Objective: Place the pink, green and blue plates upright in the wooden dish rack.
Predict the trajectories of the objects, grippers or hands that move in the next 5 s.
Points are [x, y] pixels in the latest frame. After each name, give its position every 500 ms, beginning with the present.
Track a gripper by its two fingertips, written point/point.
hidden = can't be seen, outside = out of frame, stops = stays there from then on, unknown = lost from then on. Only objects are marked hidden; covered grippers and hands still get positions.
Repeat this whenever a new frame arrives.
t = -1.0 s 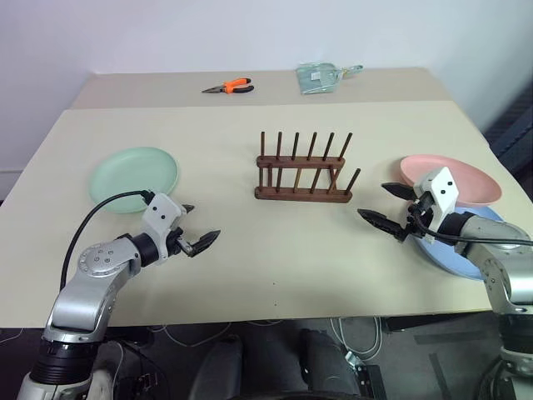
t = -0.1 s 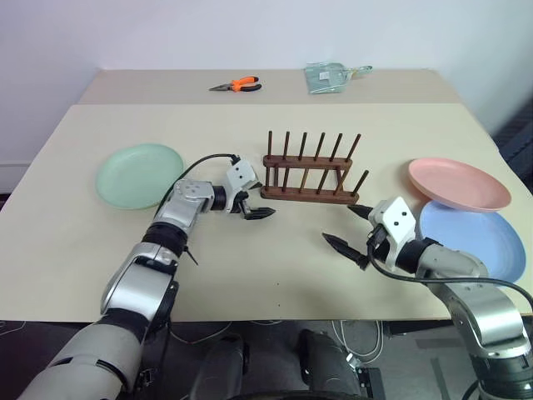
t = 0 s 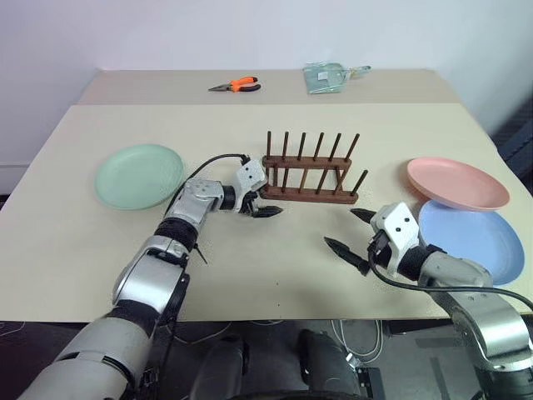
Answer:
wooden dish rack: [311, 173] [318, 193] [321, 220] [326, 199] [327, 188] [327, 186] [327, 186] [327, 186] [327, 186] [323, 185] [323, 185]
pink plate: [459, 184] [459, 184] [452, 182] [461, 187] [464, 187] [446, 166] [416, 132] [396, 110] [388, 139] [380, 156] [383, 157]
green plate: [140, 176] [140, 176] [136, 178] [147, 176] [149, 175] [149, 175] [149, 175] [149, 175] [149, 175] [142, 176] [155, 164]
left gripper: [268, 183]/[283, 210] [276, 213]/[286, 227] [266, 233]/[270, 263] [294, 226]/[300, 240] [300, 227]/[306, 238] [307, 226]/[314, 237] [302, 224]/[308, 236] [297, 223]/[303, 235] [258, 185]/[278, 201] [167, 151]/[192, 154] [138, 183]/[140, 175]
right gripper: [324, 238]/[350, 210] [359, 252]/[386, 223] [376, 273]/[386, 258] [361, 238]/[367, 229] [401, 213]/[420, 187] [419, 187]/[434, 164] [397, 156]/[409, 144] [382, 136]/[391, 132] [400, 118]/[430, 102] [364, 123]/[404, 83] [271, 195]/[290, 146]

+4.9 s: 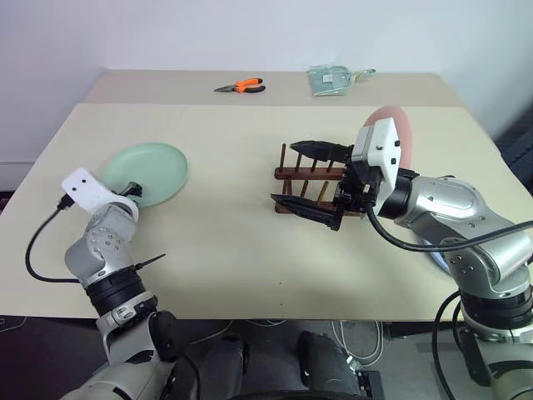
pink plate: [383, 157] [381, 157] [371, 154] [371, 154] [371, 154] [373, 155] [382, 157] [377, 155] [375, 153] [372, 153] [369, 153]
green plate: [145, 174] [197, 126] [289, 98] [296, 90] [319, 108] [332, 134] [341, 156] [336, 155] [334, 154] [331, 154] [328, 154]
blue plate: [476, 243] [475, 242] [464, 236] [463, 235] [465, 236] [466, 236] [475, 242] [472, 239] [498, 104] [408, 121] [318, 137]
left gripper: [133, 192]/[136, 184] [158, 146]/[156, 138] [215, 91]/[221, 86] [155, 65]/[170, 54] [222, 160]/[235, 168] [265, 218]/[277, 237] [277, 224]/[288, 245] [286, 222]/[296, 243] [280, 217]/[291, 238] [259, 207]/[272, 226] [237, 198]/[252, 214]
right gripper: [270, 195]/[289, 146] [274, 195]/[293, 148] [275, 143]/[281, 142] [283, 137]/[287, 134] [312, 120]/[318, 119] [345, 122]/[358, 118] [442, 126]/[489, 110] [409, 247]/[431, 233] [466, 118]/[475, 113] [387, 106]/[395, 102] [309, 93]/[315, 91]

